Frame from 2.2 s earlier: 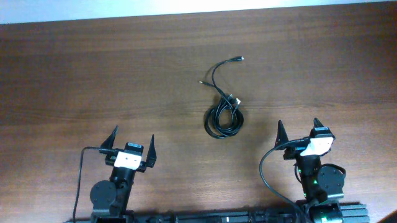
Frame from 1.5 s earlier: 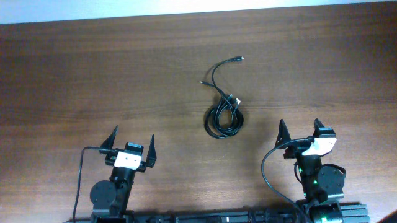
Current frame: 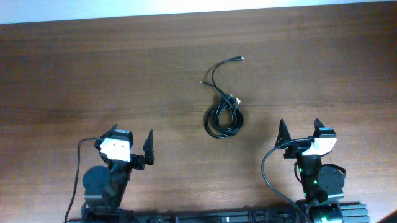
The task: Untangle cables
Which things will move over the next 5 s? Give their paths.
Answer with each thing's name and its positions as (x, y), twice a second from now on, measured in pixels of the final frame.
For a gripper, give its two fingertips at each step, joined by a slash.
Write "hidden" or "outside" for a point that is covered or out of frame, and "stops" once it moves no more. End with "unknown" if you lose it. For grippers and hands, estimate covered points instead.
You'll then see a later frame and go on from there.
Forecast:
thin black cable: (223, 109) (223, 109) (223, 109) (223, 109) (223, 109) (223, 109) (226, 114) (231, 120) (236, 125) (241, 131) (244, 134)
black cable with large plug: (224, 115) (224, 115) (224, 115) (224, 115) (224, 115) (223, 114) (225, 120) (229, 125) (234, 131) (239, 136) (242, 139)
black cable with small plug: (224, 108) (224, 108) (224, 108) (224, 108) (224, 108) (224, 107) (228, 112) (232, 118) (237, 124) (241, 130) (244, 133)
robot's left gripper: (118, 126)/(151, 131) (125, 120)/(156, 124) (139, 110)/(166, 111) (189, 94)/(214, 100) (204, 110)/(227, 117) (216, 110)/(216, 110) (218, 116)/(218, 116) (230, 123)/(230, 123) (237, 124)/(237, 124) (235, 129)/(235, 129) (243, 131)/(243, 131)
robot's right gripper: (283, 120)/(314, 119) (283, 120)/(314, 119) (283, 120)/(315, 119) (283, 120)/(315, 119) (283, 120)/(315, 119) (283, 120)/(315, 119) (275, 134)/(305, 132) (255, 133)/(280, 130) (251, 139)/(261, 140) (250, 130)/(261, 130) (251, 129)/(258, 129)

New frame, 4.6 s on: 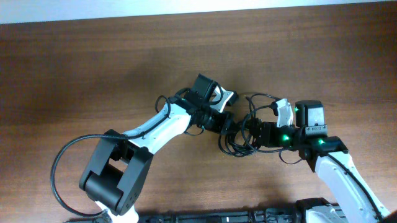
thin black cable: (242, 133) (245, 134) (224, 128) (223, 129) (229, 134) (235, 139) (236, 138) (223, 128) (216, 119) (176, 85) (209, 128)
black cable with large plug: (239, 137) (242, 139) (216, 131) (212, 130) (221, 132) (230, 137) (231, 137) (210, 125) (202, 120) (172, 87) (207, 133)
black cable with small plug: (242, 131) (245, 134) (223, 126) (221, 126) (229, 129) (235, 134) (236, 133) (232, 129) (230, 136) (200, 103) (229, 122)
robot's left gripper: (236, 129)/(236, 129) (244, 132)/(244, 132) (208, 127)/(208, 127) (196, 122)/(196, 122) (218, 121)/(218, 121) (225, 126)/(225, 126) (228, 128)/(228, 128) (198, 120)/(198, 120) (193, 111)/(193, 111) (163, 83)/(163, 83) (186, 101)/(210, 109)
robot's right gripper: (251, 130)/(259, 130) (253, 129)/(256, 129) (262, 125)/(263, 125) (293, 126)/(309, 136) (251, 125)/(265, 129) (241, 130)/(252, 131) (249, 128)/(250, 128) (295, 136)/(295, 136) (299, 125)/(310, 136) (297, 129)/(311, 141) (297, 129)/(311, 141)

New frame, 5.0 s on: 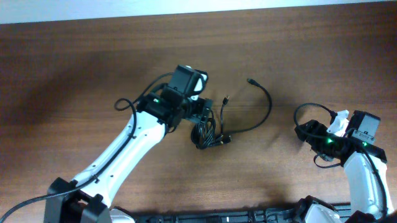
thin black cable: (209, 128) (212, 128) (213, 128) (224, 120) (234, 113) (238, 114) (212, 114) (237, 118) (239, 120) (241, 121) (245, 120)
black cable with large plug: (207, 133) (208, 133) (210, 132) (221, 123) (231, 113) (234, 115) (209, 116) (234, 119) (236, 122) (238, 123) (242, 122)
black cable with small plug: (229, 122) (230, 122) (230, 121) (237, 115) (245, 109) (247, 108) (227, 108) (247, 110) (250, 112) (252, 114) (256, 112)
robot's left gripper: (186, 101)/(210, 109) (195, 122)/(209, 123) (197, 116)/(213, 115) (205, 124)/(214, 126) (222, 105)/(222, 105) (238, 109)/(238, 109) (193, 114)/(193, 114) (228, 113)/(228, 113) (235, 118)/(235, 118) (238, 121)/(238, 121) (243, 128)/(245, 129)
robot's right gripper: (297, 129)/(311, 141) (296, 129)/(311, 142) (297, 130)/(312, 142) (297, 130)/(312, 143) (253, 131)/(263, 131) (246, 119)/(250, 120) (285, 137)/(287, 138) (246, 118)/(249, 119) (239, 123)/(245, 124) (239, 127)/(246, 128) (251, 129)/(251, 129)

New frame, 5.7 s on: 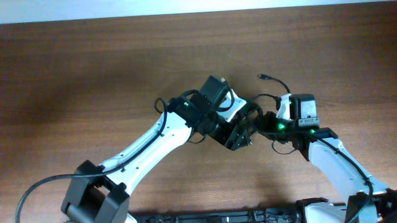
thin black cable: (250, 119) (254, 112) (251, 116) (238, 125) (244, 121) (249, 117) (248, 116) (246, 116) (243, 109) (241, 103) (239, 102)
black cable with large plug: (247, 121) (249, 112) (239, 119) (216, 126) (225, 121) (232, 116) (228, 112) (224, 109) (226, 111) (227, 114) (222, 110)
black cable with small plug: (260, 110) (263, 107) (259, 113) (246, 124) (251, 121) (253, 118) (249, 117) (244, 116) (239, 116) (234, 115) (226, 115)
robot's left gripper: (231, 133)/(248, 143) (235, 126)/(248, 134) (213, 126)/(213, 126) (148, 93)/(156, 91) (203, 111)/(216, 115) (214, 117)/(214, 117) (124, 83)/(135, 78) (175, 100)/(195, 103) (172, 101)/(193, 104) (172, 101)/(193, 104) (175, 100)/(197, 104)
robot's right gripper: (254, 123)/(254, 124) (256, 115)/(256, 115) (269, 131)/(270, 131) (281, 133)/(281, 133) (282, 133)/(282, 133) (284, 139)/(285, 139) (286, 139)/(286, 139) (271, 129)/(271, 129) (309, 41)/(309, 41) (267, 71)/(267, 71) (281, 84)/(302, 87)

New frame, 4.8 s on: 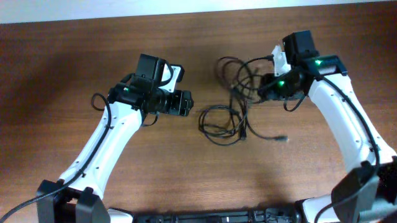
thin black cable: (239, 99) (239, 102) (239, 101) (218, 91) (216, 87) (219, 85) (229, 78) (238, 73) (277, 103) (318, 109) (336, 103)
black cable with large plug: (228, 115) (222, 110) (221, 105) (213, 107) (212, 108) (213, 108) (216, 107) (218, 107) (203, 105) (199, 101) (203, 99)
black cable with small plug: (231, 115) (226, 115) (225, 113) (217, 109) (216, 107) (218, 107) (221, 104) (223, 101) (232, 103) (236, 104) (235, 103)
robot's left gripper: (172, 101)/(193, 104) (187, 104)/(208, 107) (195, 74)/(195, 74) (190, 58)/(190, 58) (189, 55)/(189, 55) (199, 55)/(199, 55) (164, 73)/(187, 77) (196, 115)/(208, 114) (150, 107)/(150, 107) (137, 102)/(137, 102) (176, 108)/(176, 108)
robot's right gripper: (260, 92)/(275, 92) (285, 91)/(310, 96) (279, 93)/(303, 98) (229, 120)/(245, 113) (226, 102)/(246, 89) (219, 79)/(219, 78) (245, 78)/(245, 78) (249, 80)/(249, 80) (315, 93)/(315, 93) (386, 119)/(386, 119) outside

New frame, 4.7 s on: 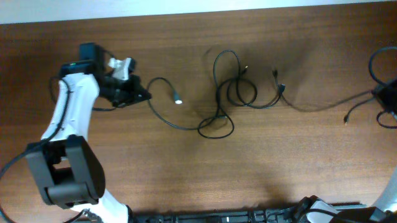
thin black cable: (329, 101) (340, 104) (351, 107) (362, 110) stops
black cable with large plug: (202, 100) (204, 99) (207, 97) (209, 95) (208, 96) (200, 100) (187, 104) (186, 101) (203, 94) (219, 103) (234, 119)
black cable with small plug: (236, 103) (235, 103) (234, 103) (234, 103) (234, 104) (244, 107) (261, 113) (265, 115) (253, 111) (264, 105) (303, 97)
robot's left gripper: (150, 96)/(150, 96) (178, 110)/(178, 110) (178, 109)/(178, 109) (174, 86)/(174, 86) (172, 90)/(172, 90) (172, 90)/(172, 90) (129, 95)/(129, 95) (90, 95)/(90, 95) (165, 94)/(166, 94) (178, 109)/(180, 109) (178, 108)/(180, 108)
robot's right gripper: (378, 85)/(379, 85) outside (355, 93)/(371, 121) (256, 117)/(279, 120) (220, 130)/(236, 141) (215, 134)/(219, 137) (285, 141)/(286, 141) (314, 139)/(314, 139) (269, 125)/(270, 125) (287, 67)/(287, 67) (380, 35)/(380, 35)

